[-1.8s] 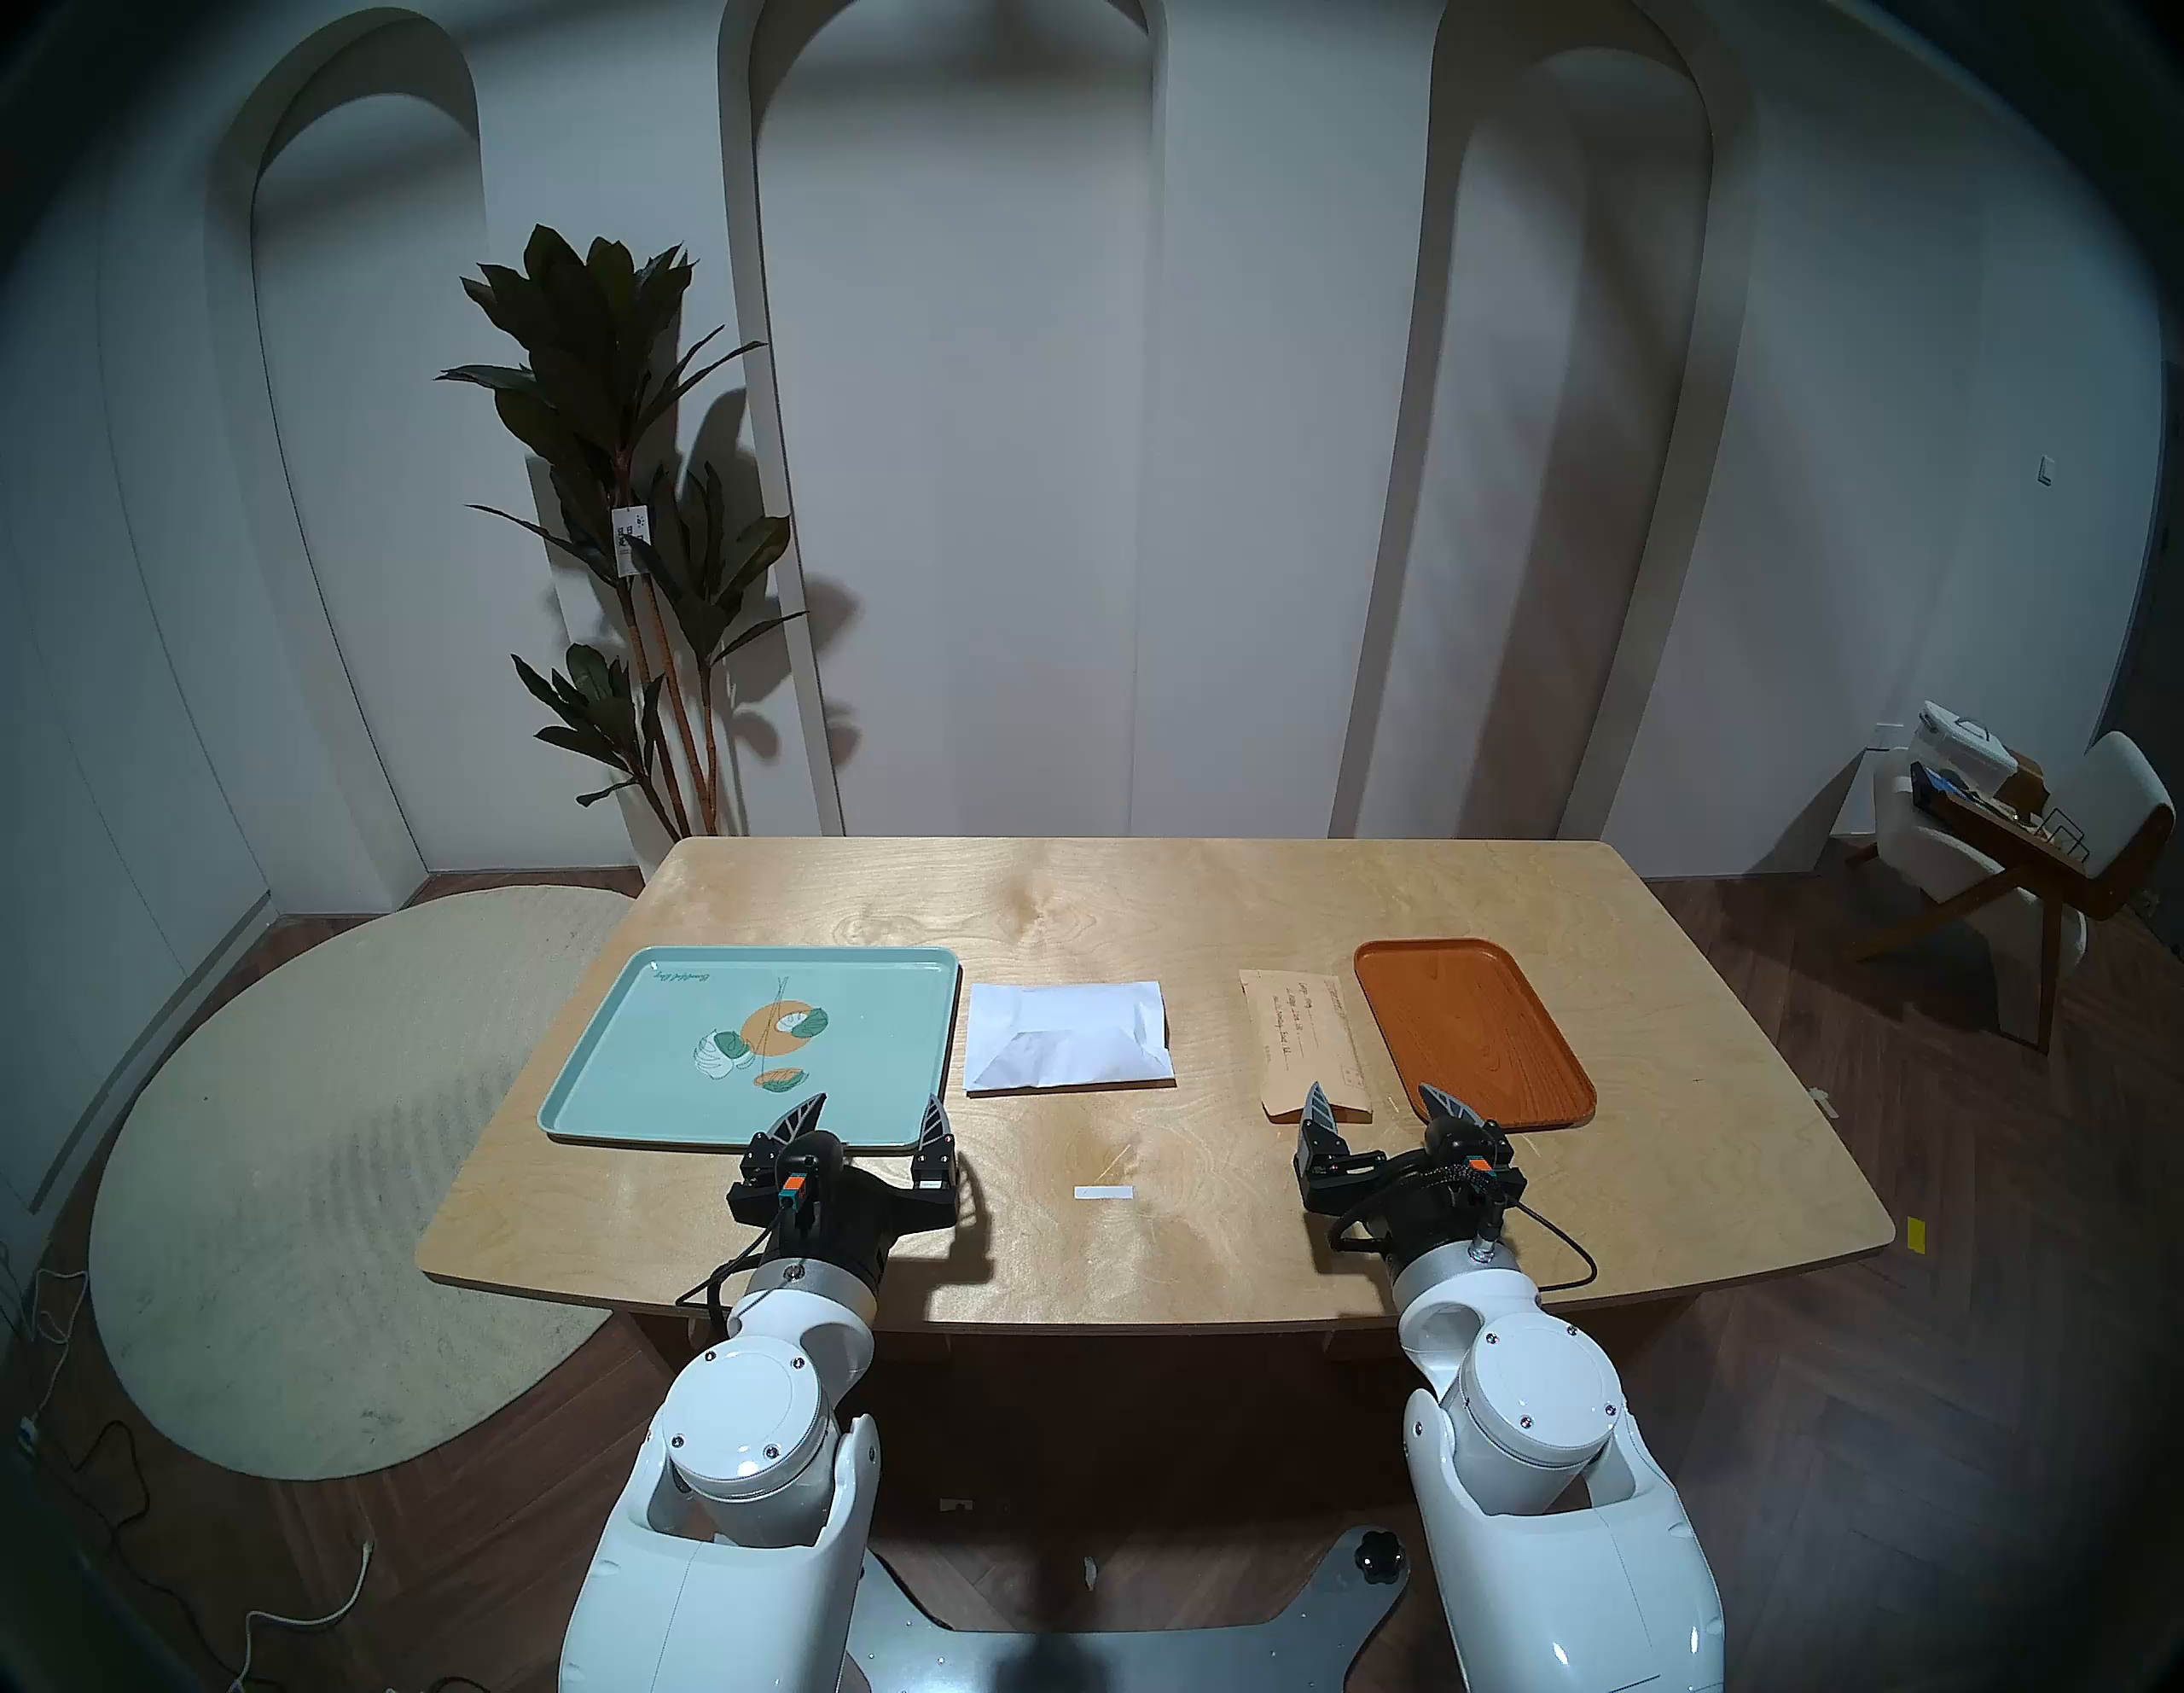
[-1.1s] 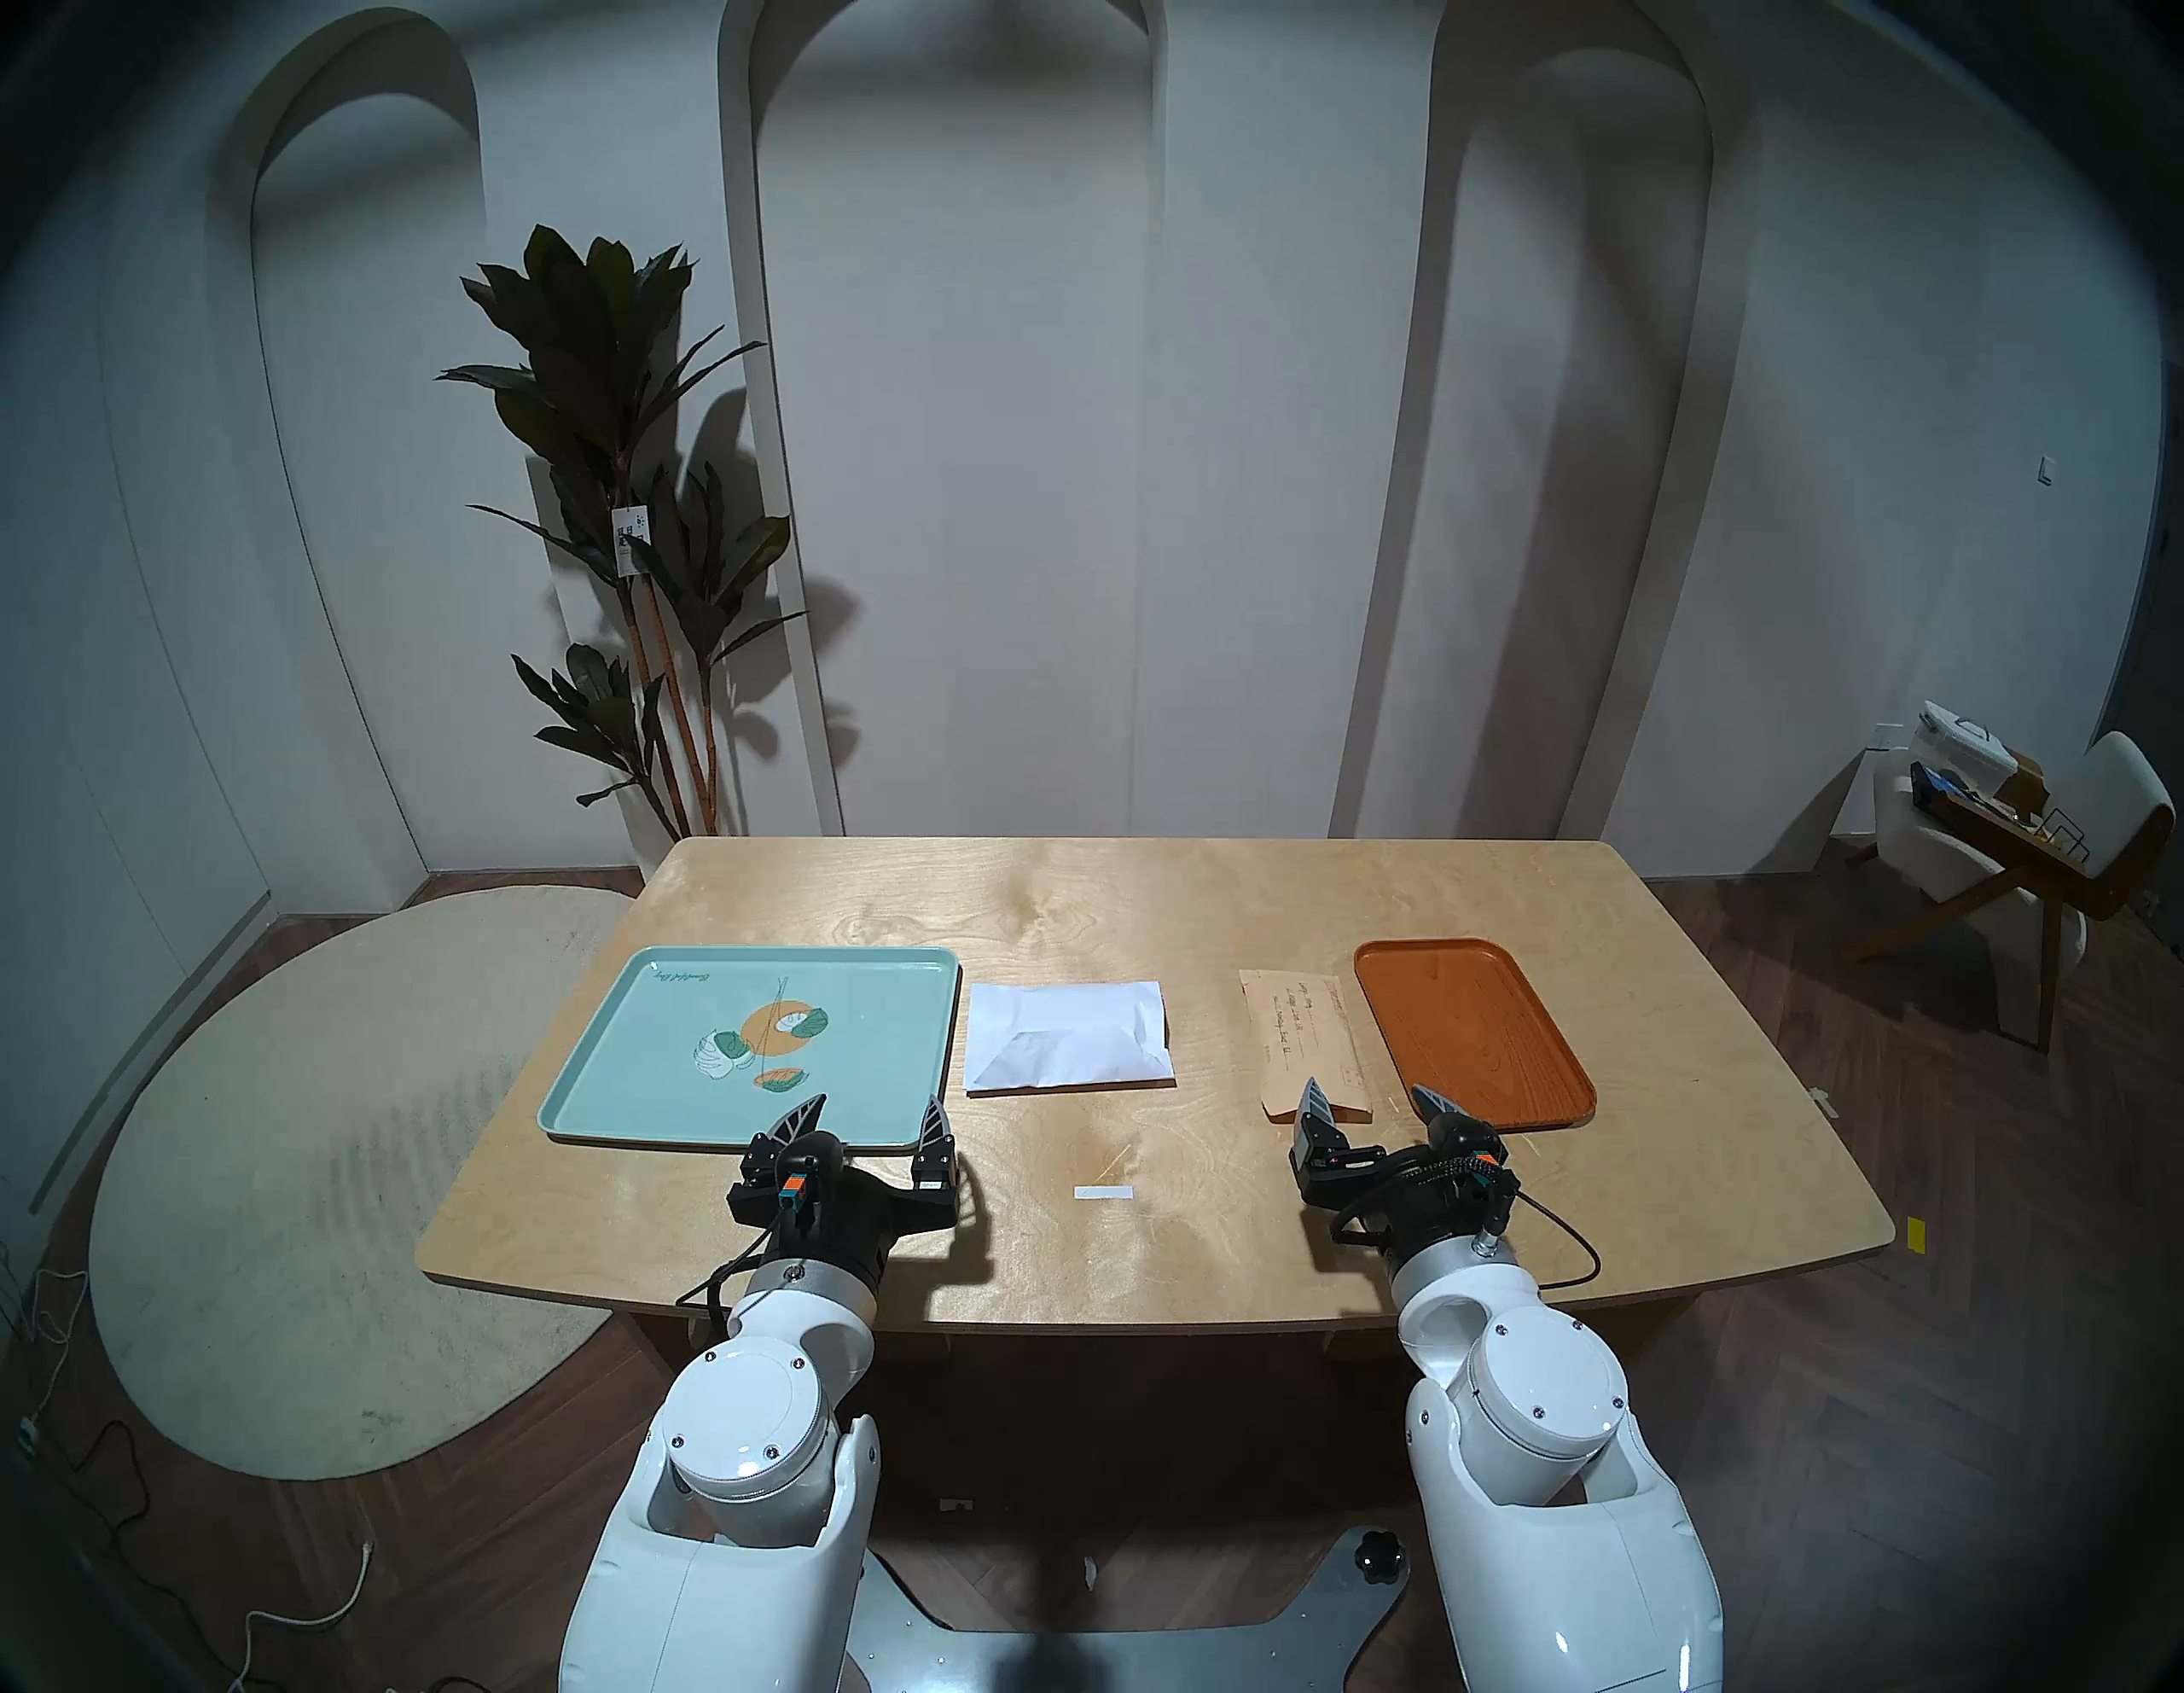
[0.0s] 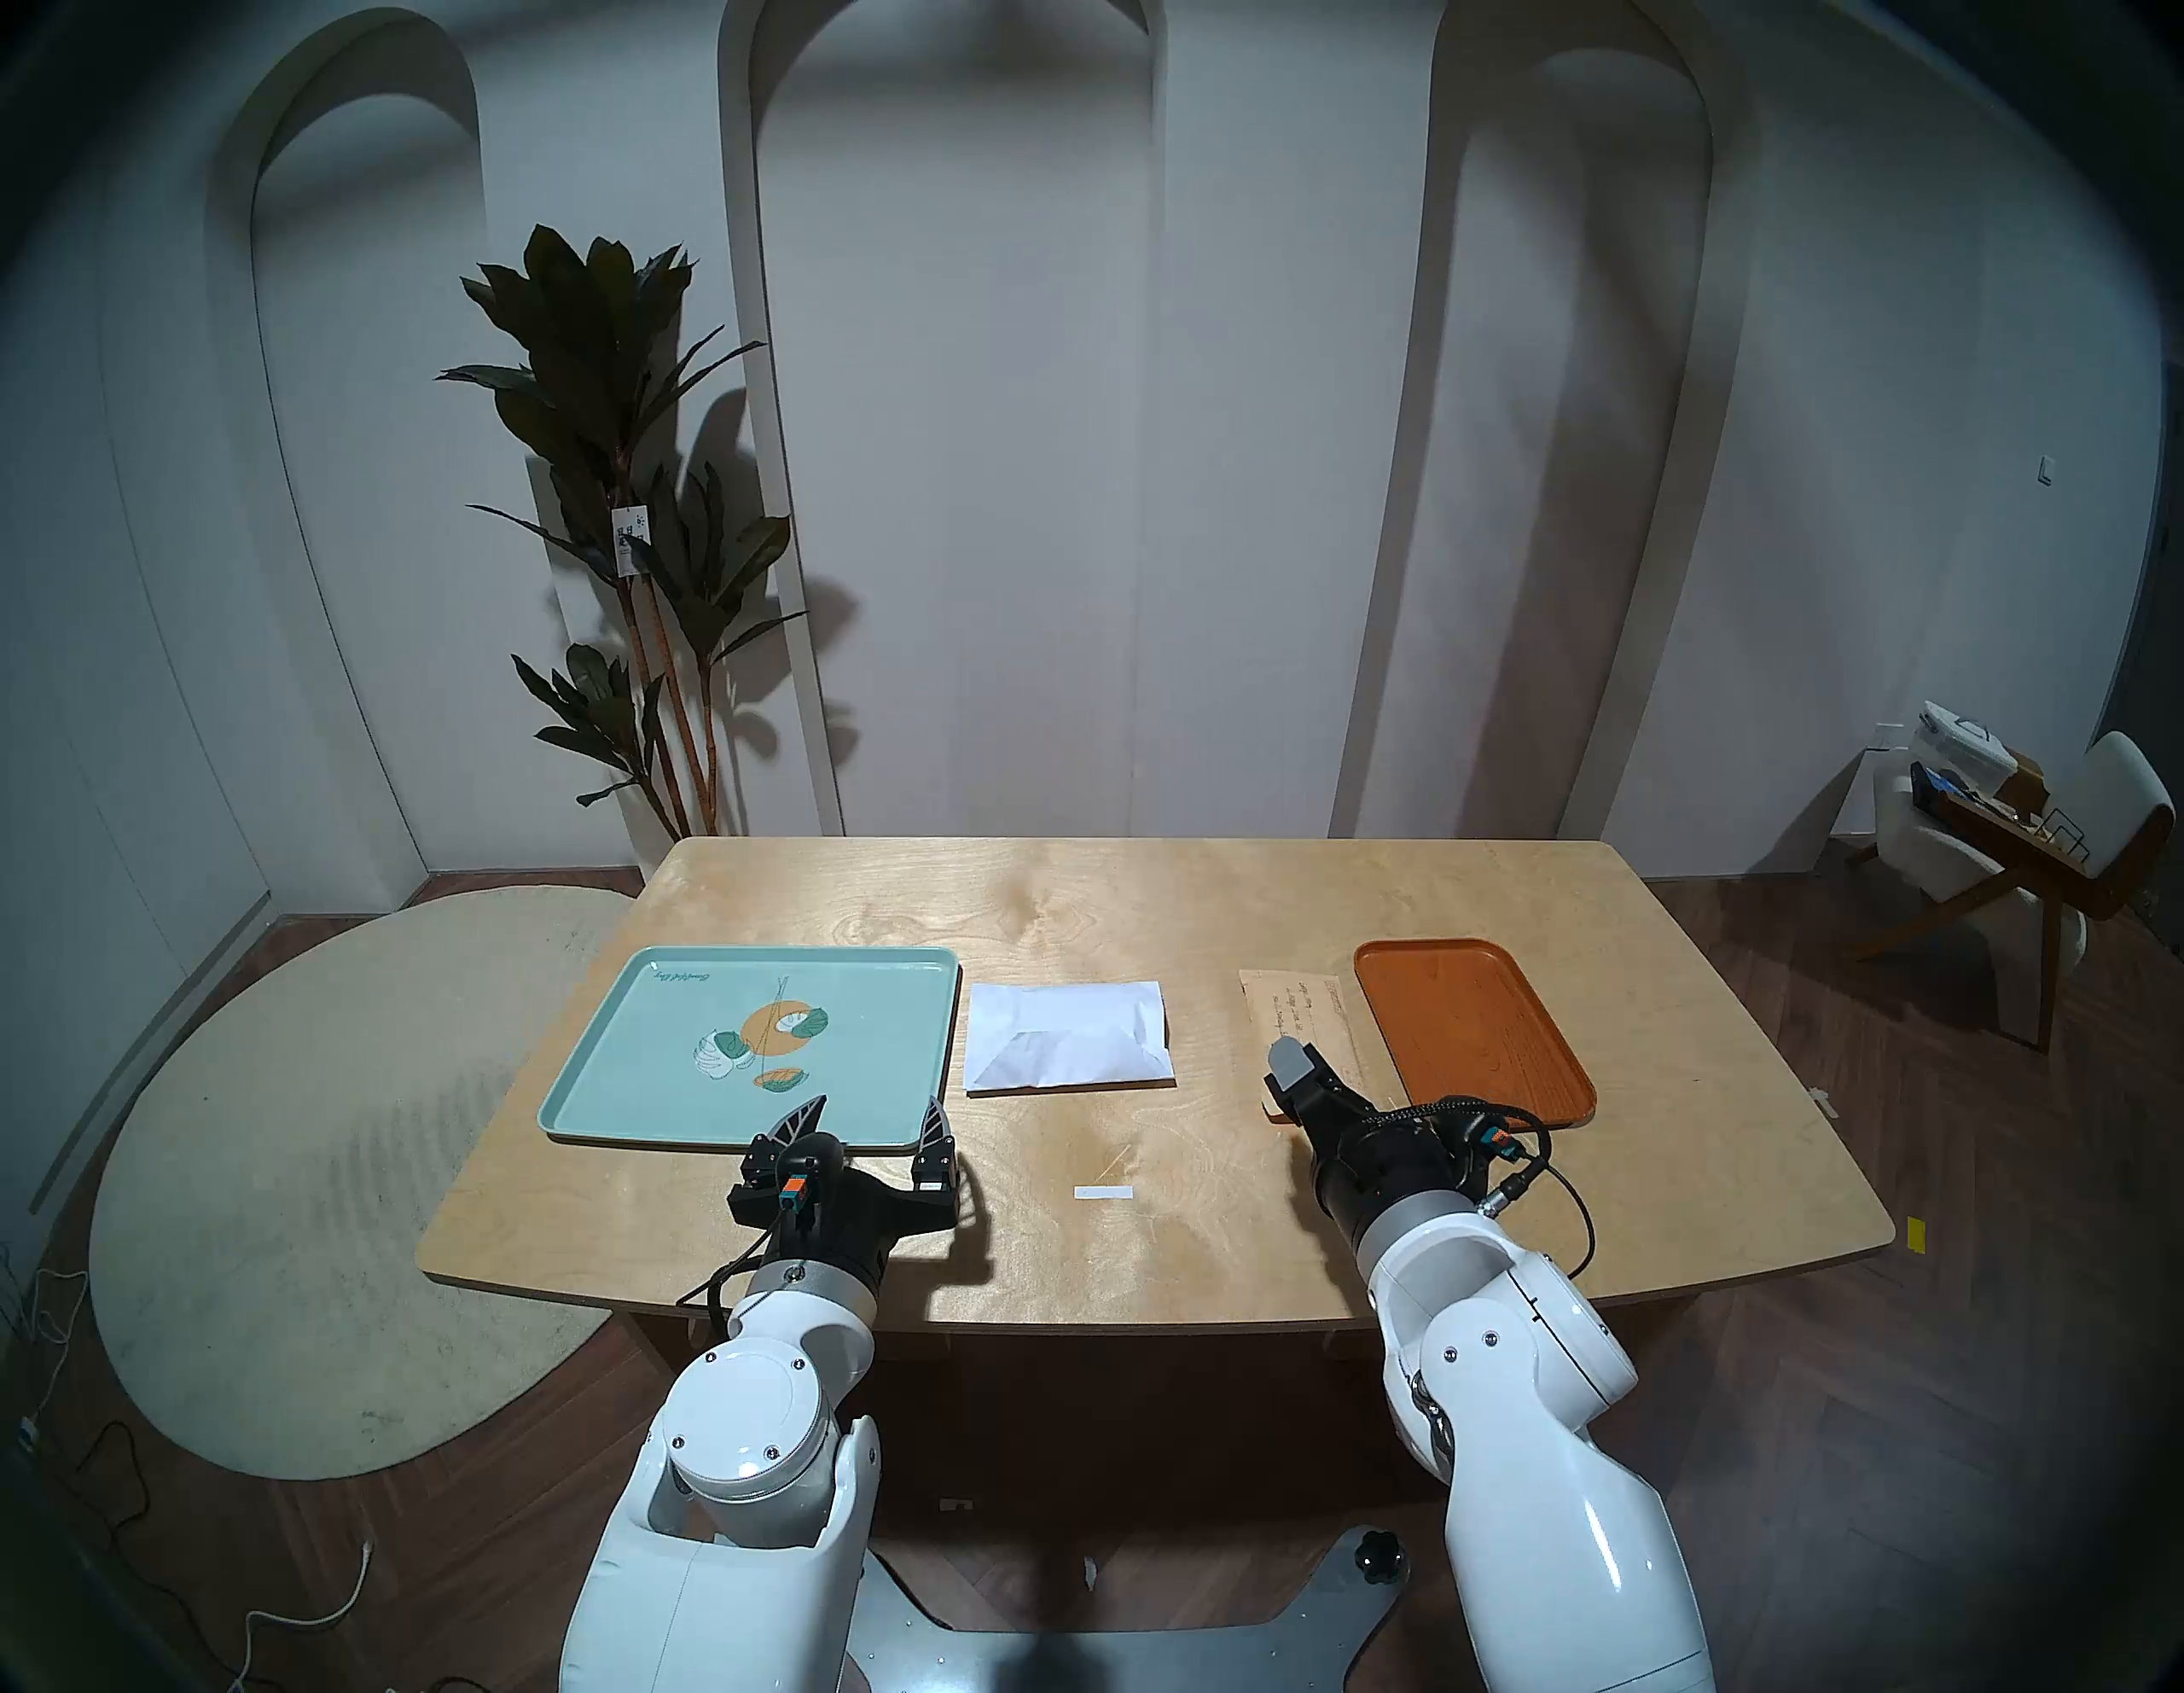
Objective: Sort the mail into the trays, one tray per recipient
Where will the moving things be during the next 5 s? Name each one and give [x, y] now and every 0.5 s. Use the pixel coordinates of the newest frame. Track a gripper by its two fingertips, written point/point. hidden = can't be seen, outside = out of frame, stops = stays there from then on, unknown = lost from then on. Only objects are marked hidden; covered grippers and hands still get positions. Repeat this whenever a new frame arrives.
brown envelope: [1304, 1041] [1304, 1041] [1304, 1041] [1302, 1029] [1300, 1004] [1331, 946] [1413, 925] [1431, 953] [1449, 982] [1467, 1010] [1465, 1013]
robot's right gripper: [1331, 1109]/[1276, 1046] [1344, 1149]/[1307, 1074] [1323, 1115]/[1295, 1037] [1314, 1104]/[1293, 1029] [1295, 1051]/[1294, 1048] [1326, 961]/[1325, 959] [1410, 943]/[1409, 941] [1469, 981]/[1468, 979] [1481, 1001]/[1480, 998] [1491, 1013]/[1489, 1011] [1410, 1102]/[1368, 1033]

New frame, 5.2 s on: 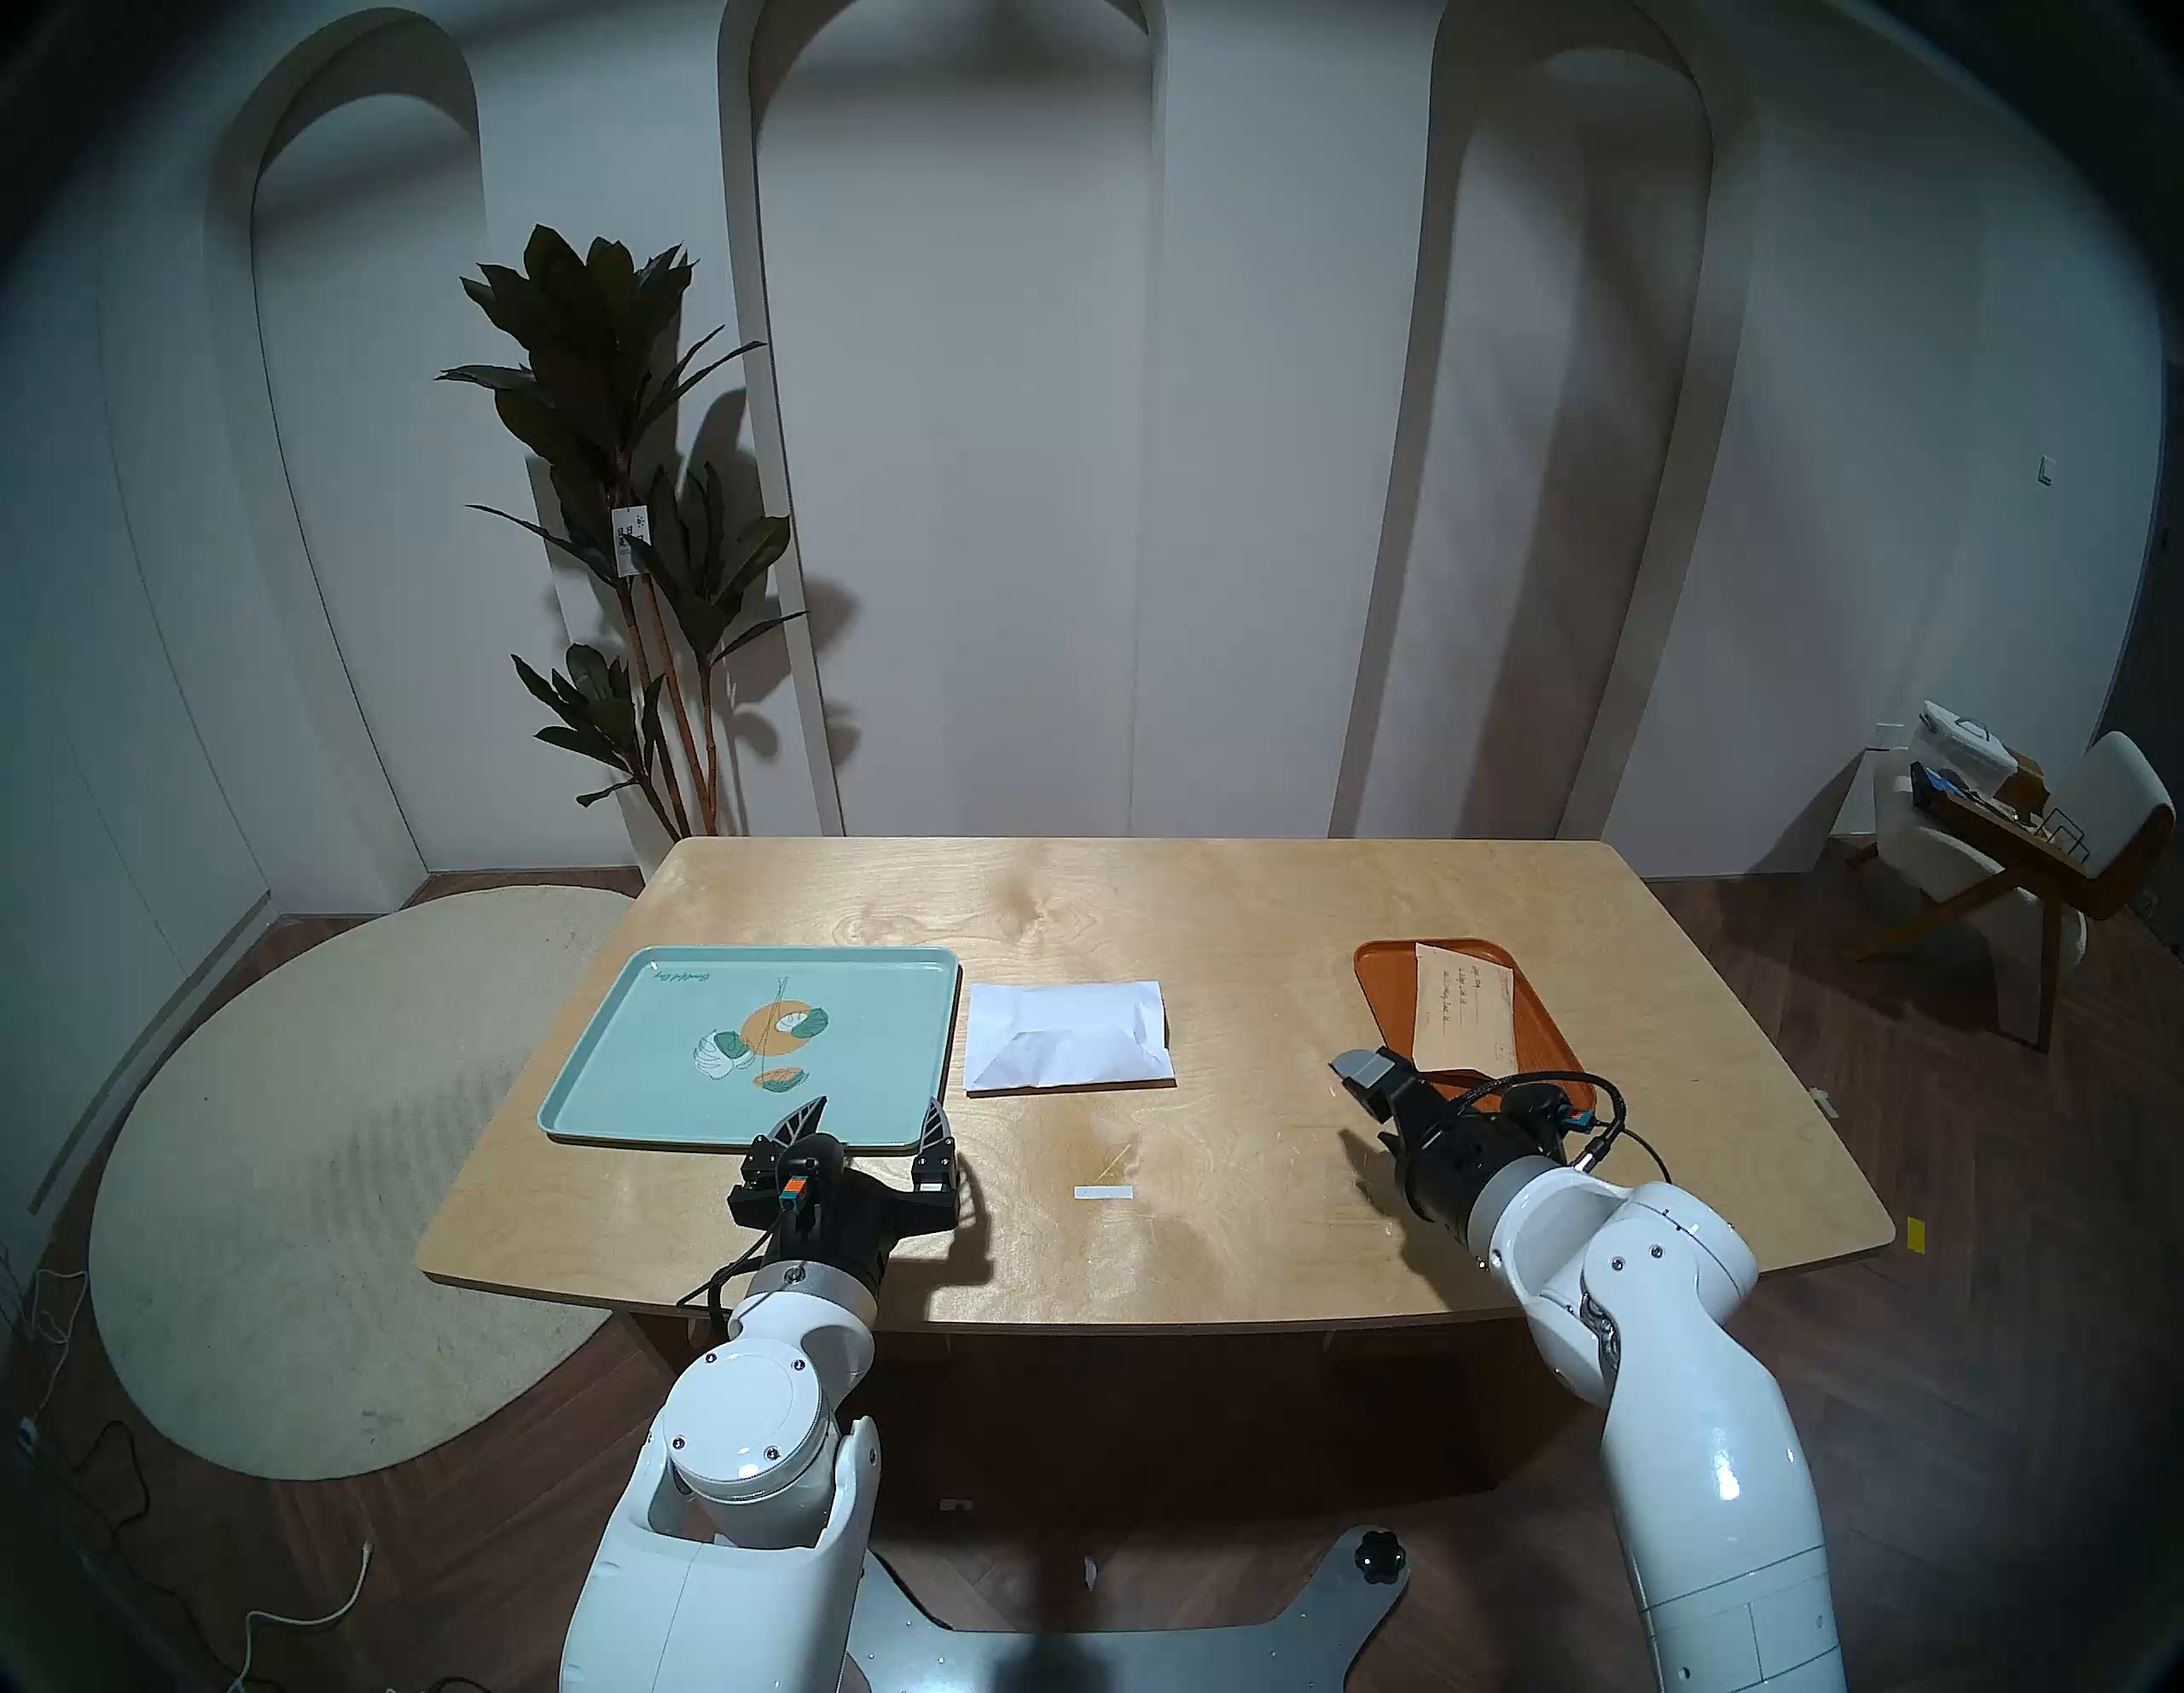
robot's left gripper: [825, 1103]/[928, 1103] [825, 1103]/[928, 1104] [826, 1103]/[928, 1104] [825, 1104]/[928, 1104] [825, 1103]/[928, 1104] [874, 1050]/[977, 1085] [948, 1027]/[1016, 1109] [964, 1033]/[973, 1129] [1001, 1014]/[985, 1107] stops
robot's right gripper: [1376, 1135]/[1331, 1066] [1443, 1050]/[1379, 992] [1645, 975]/[1564, 932] [1686, 910]/[1596, 889] [1668, 855]/[1575, 850] stops

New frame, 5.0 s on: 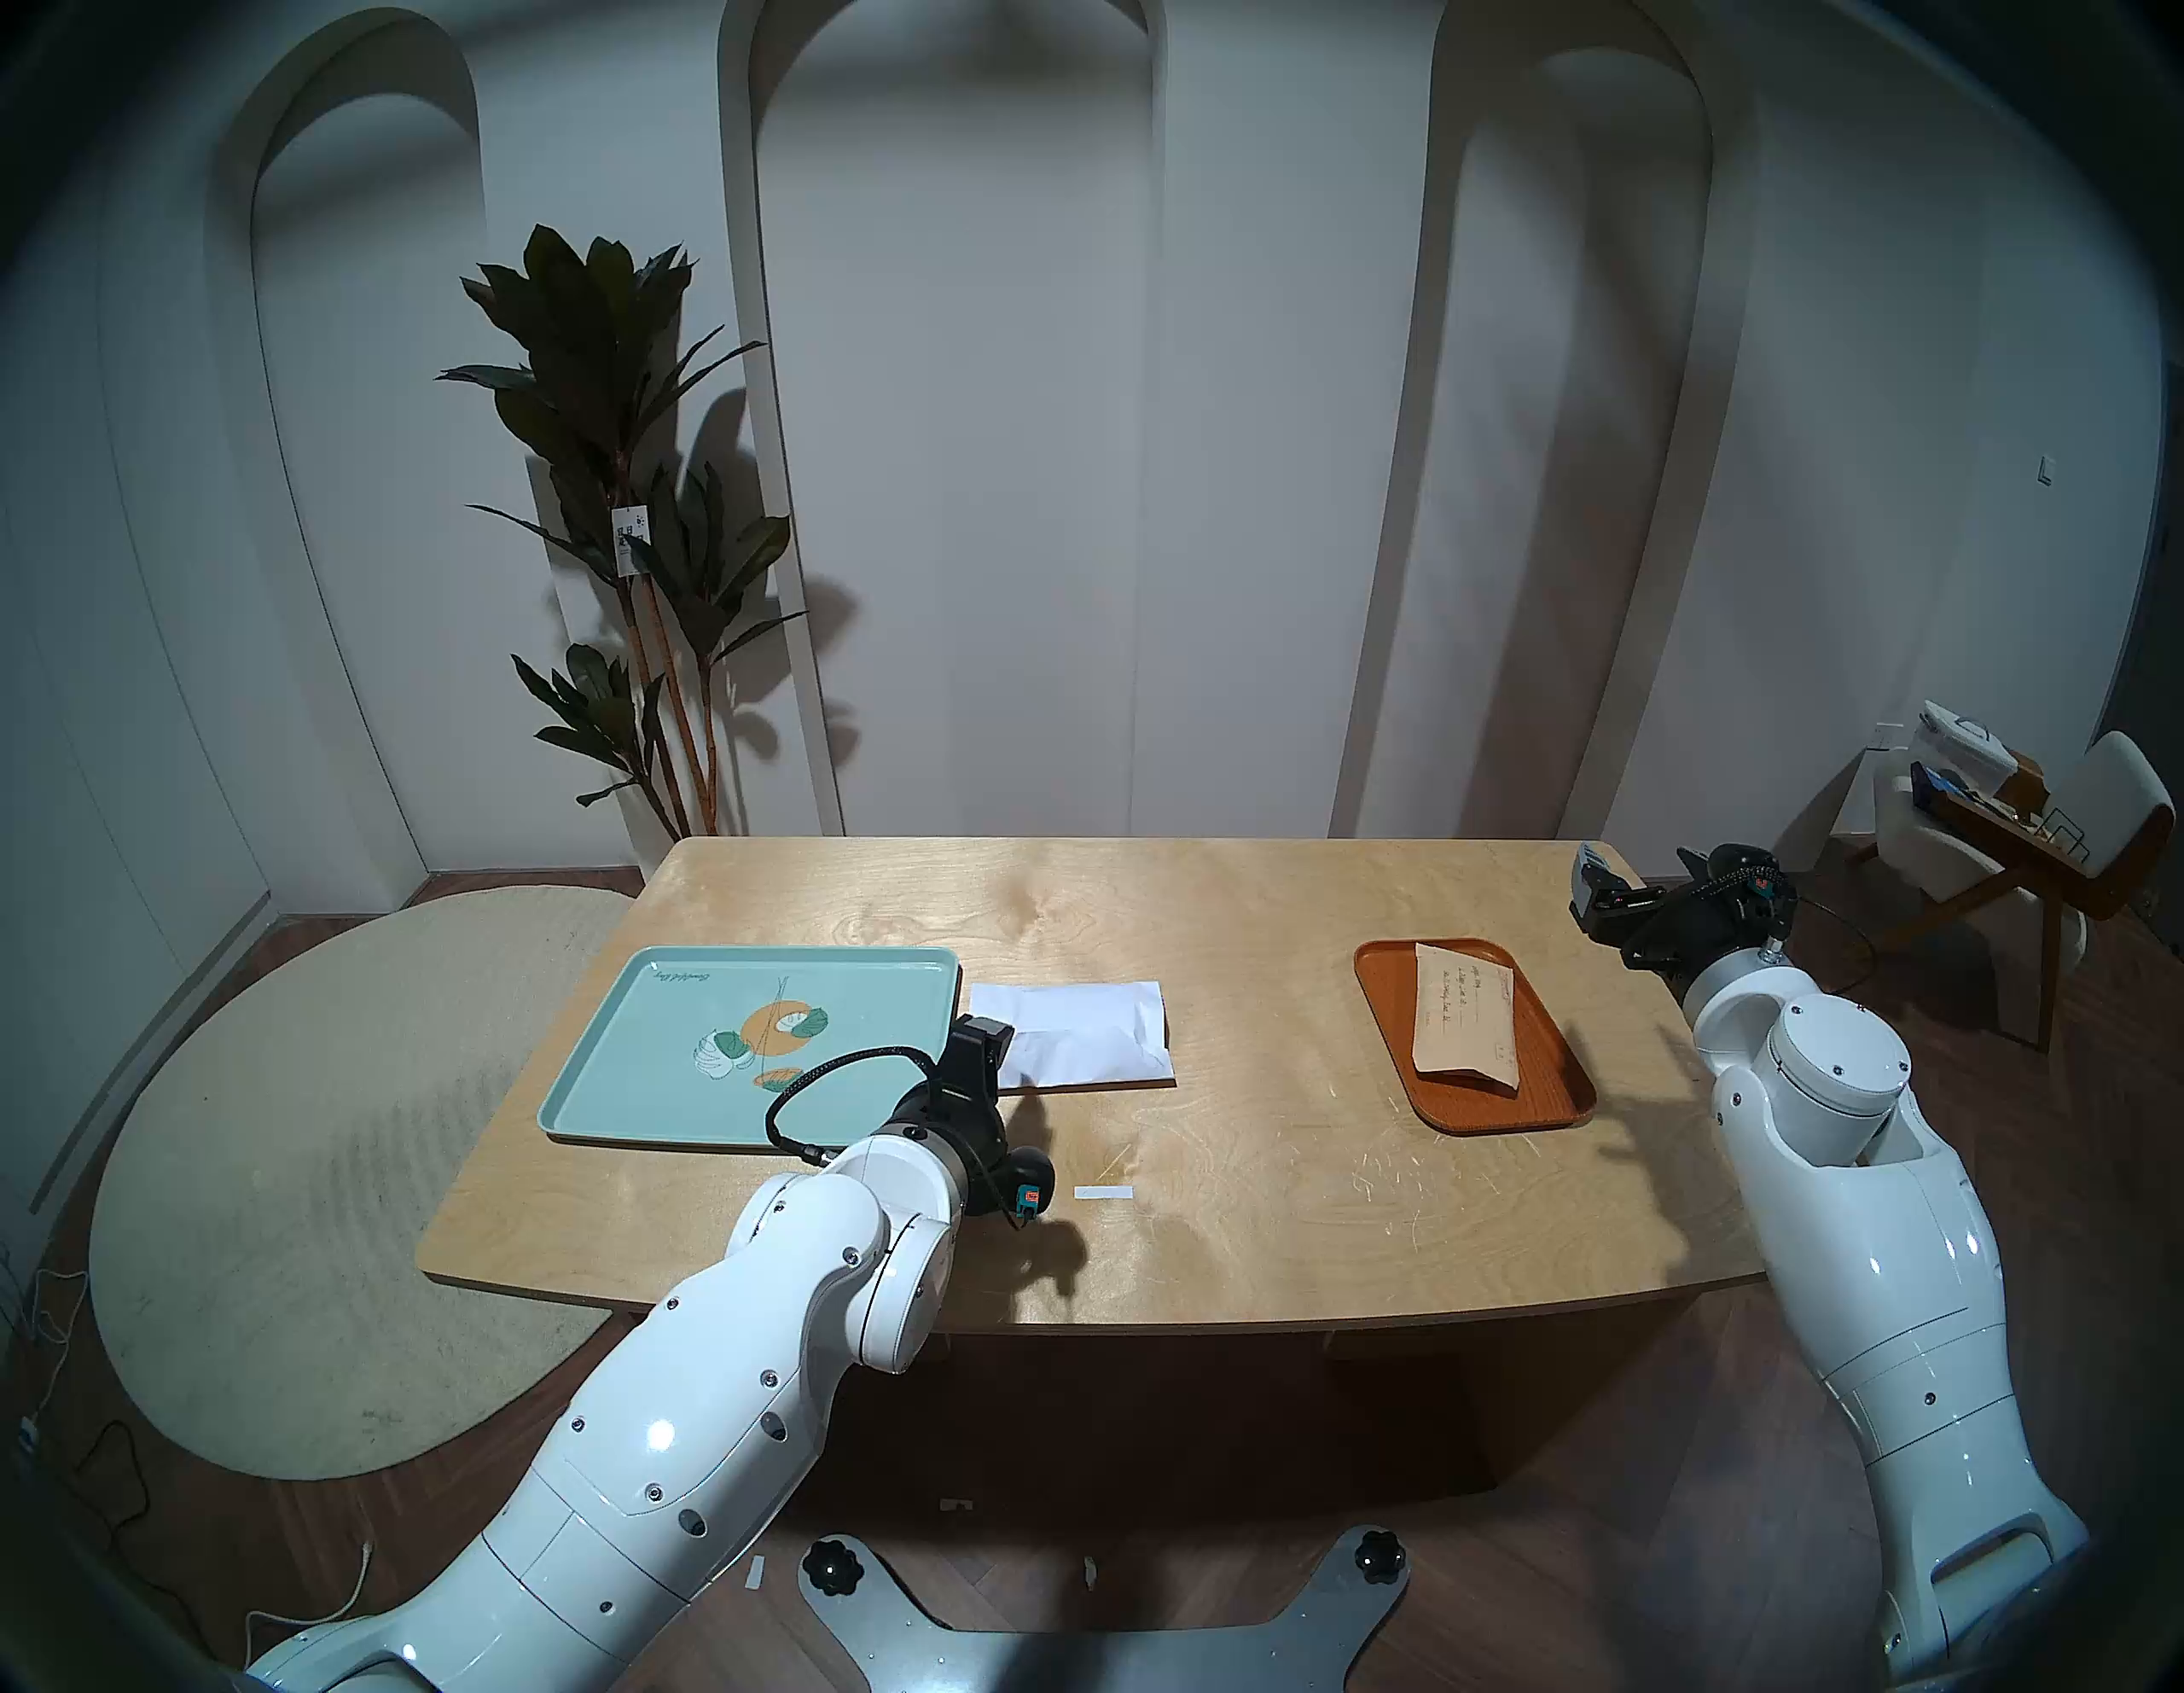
white envelope: [1068, 1034] [1068, 1034] [1068, 1034] [1057, 968] [1046, 903] [1016, 866] [909, 947] [803, 1028] [798, 1038] [819, 1031] [819, 1031]
robot's left gripper: [1000, 1028]/[983, 1116] [1003, 1024]/[988, 1111] [1027, 1010]/[1011, 1093] [1060, 1049]/[1059, 1056] [1068, 938]/[1067, 940] [969, 880]/[970, 883] [820, 973]/[820, 975] [730, 1061]/[730, 1064] [755, 1081]/[755, 1084] [775, 1003]/[777, 1071] [786, 953]/[811, 1046]

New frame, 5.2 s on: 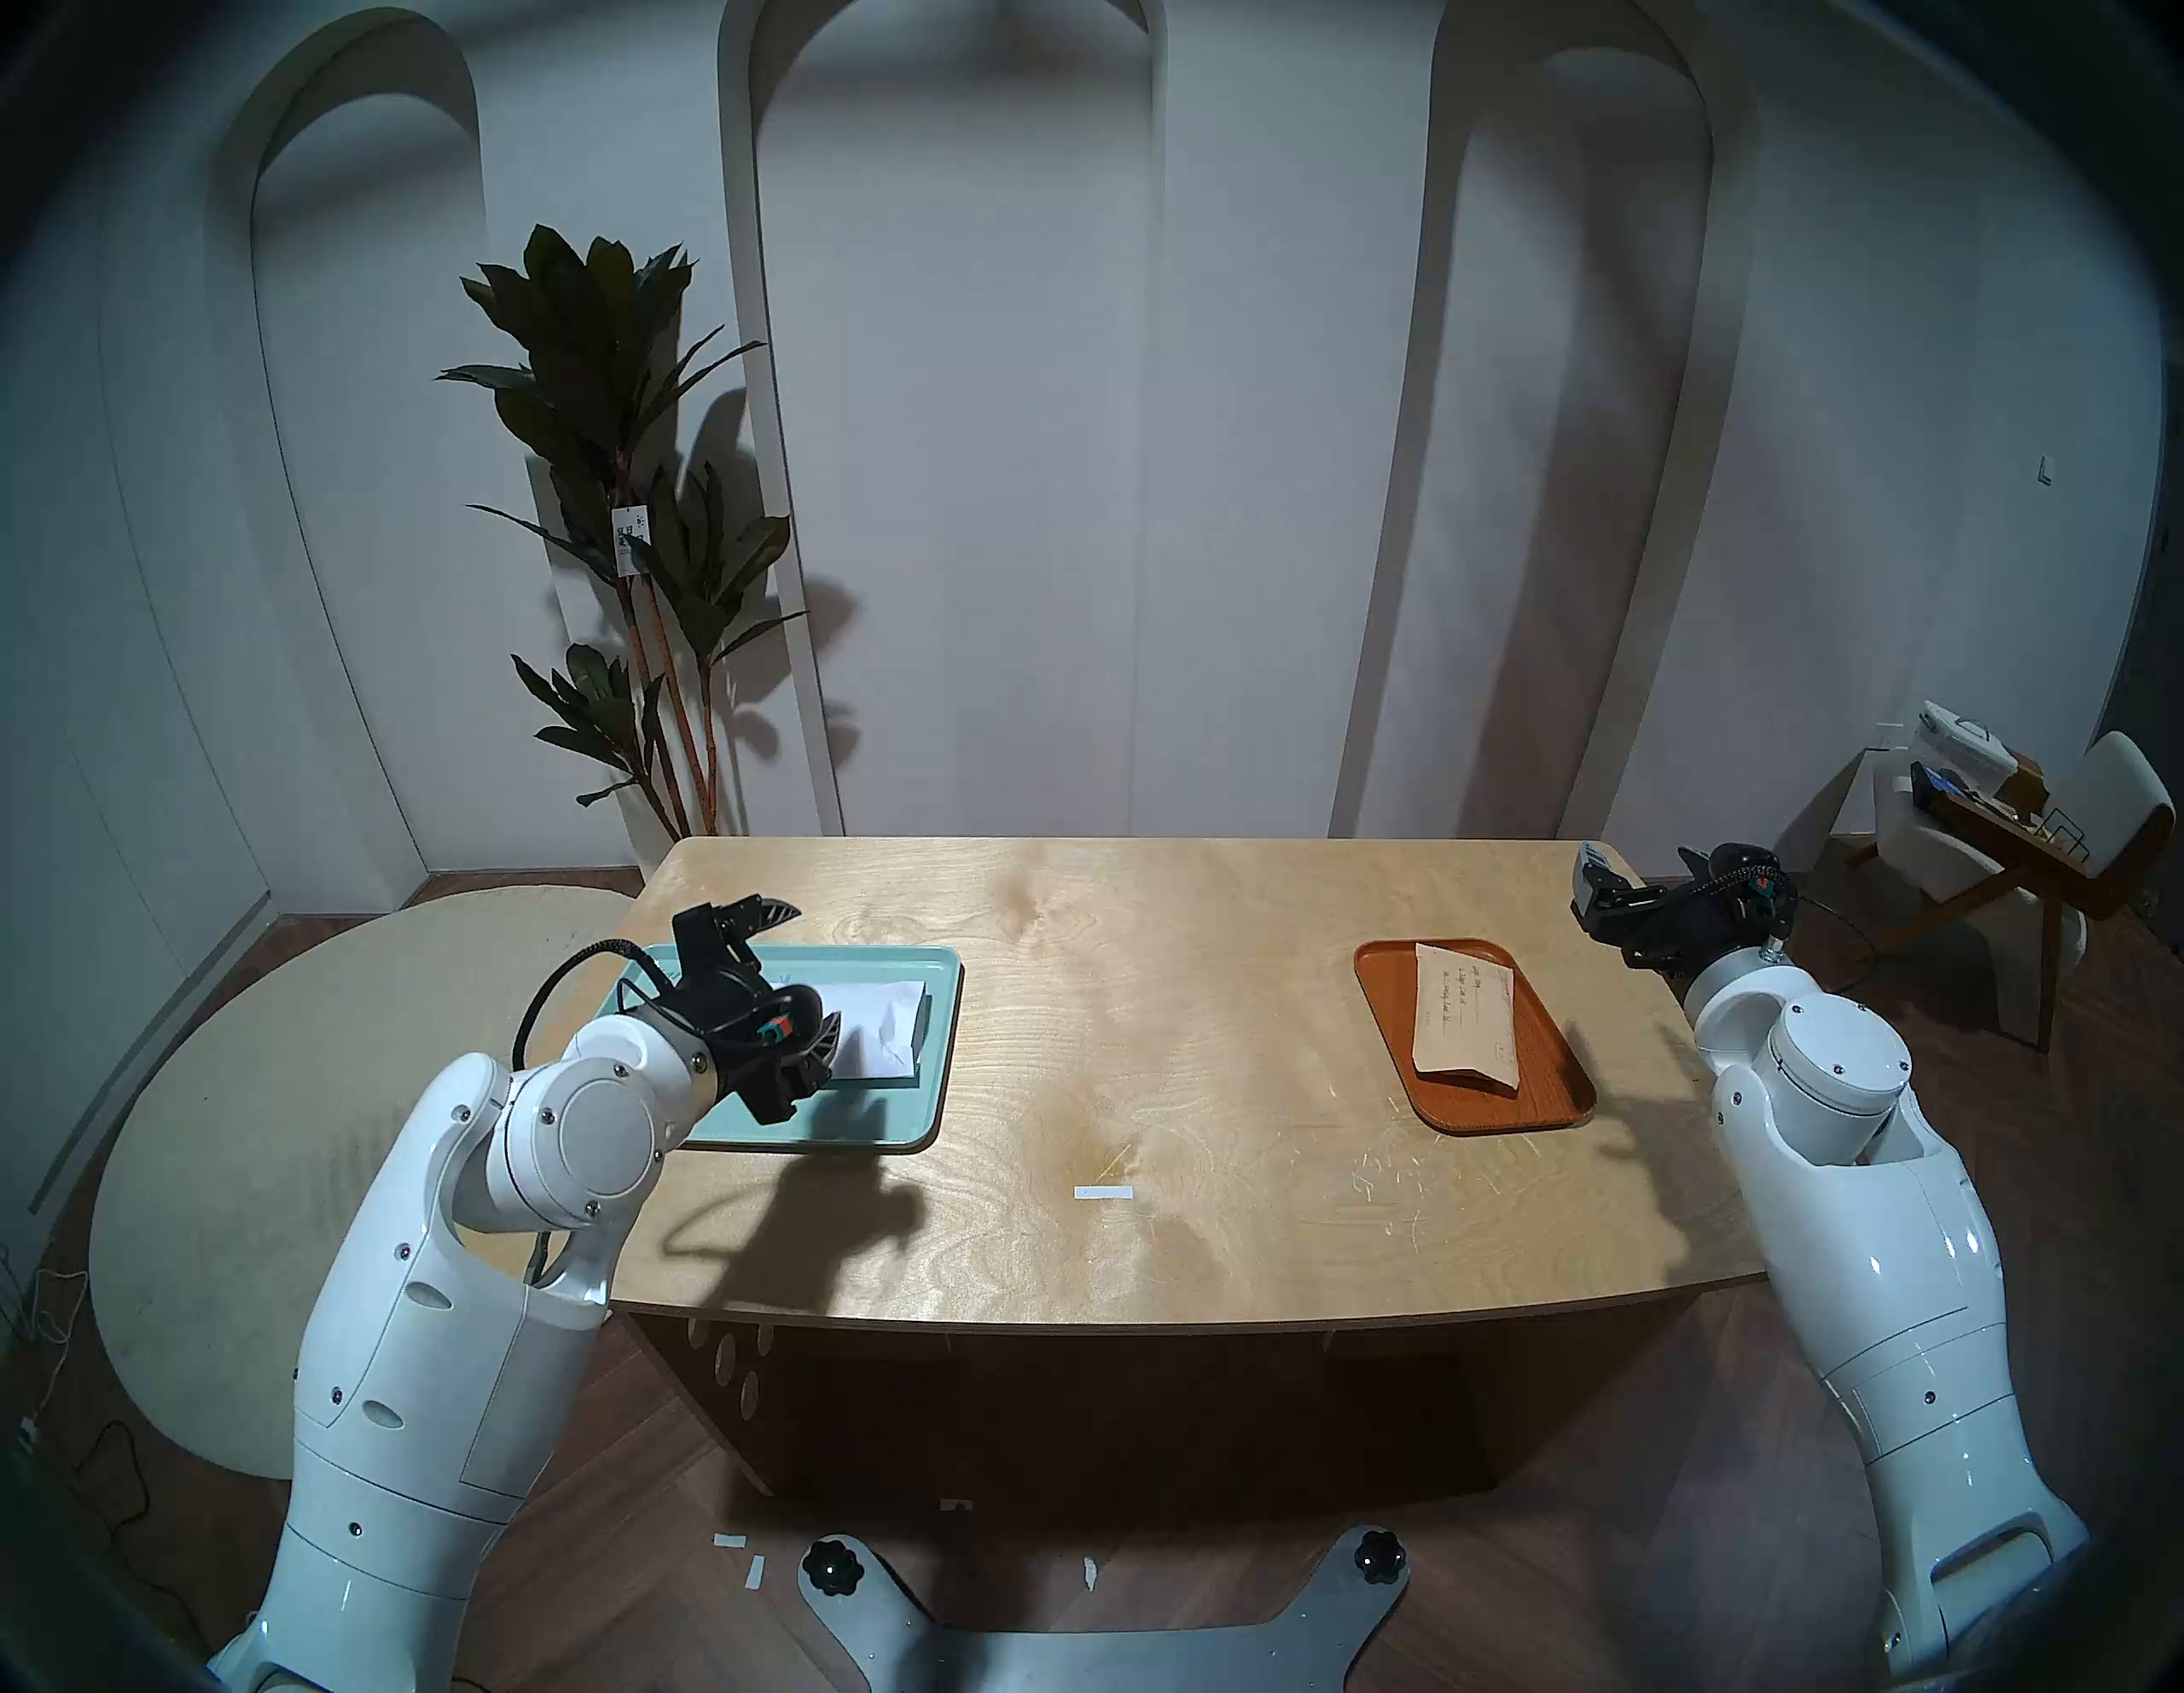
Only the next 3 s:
robot's left gripper: [792, 914]/[830, 1008] [859, 794]/[942, 872] [893, 777]/[992, 807] [880, 754]/[980, 751] [870, 723]/[972, 717] [868, 717]/[971, 709] [745, 722]/[848, 708]

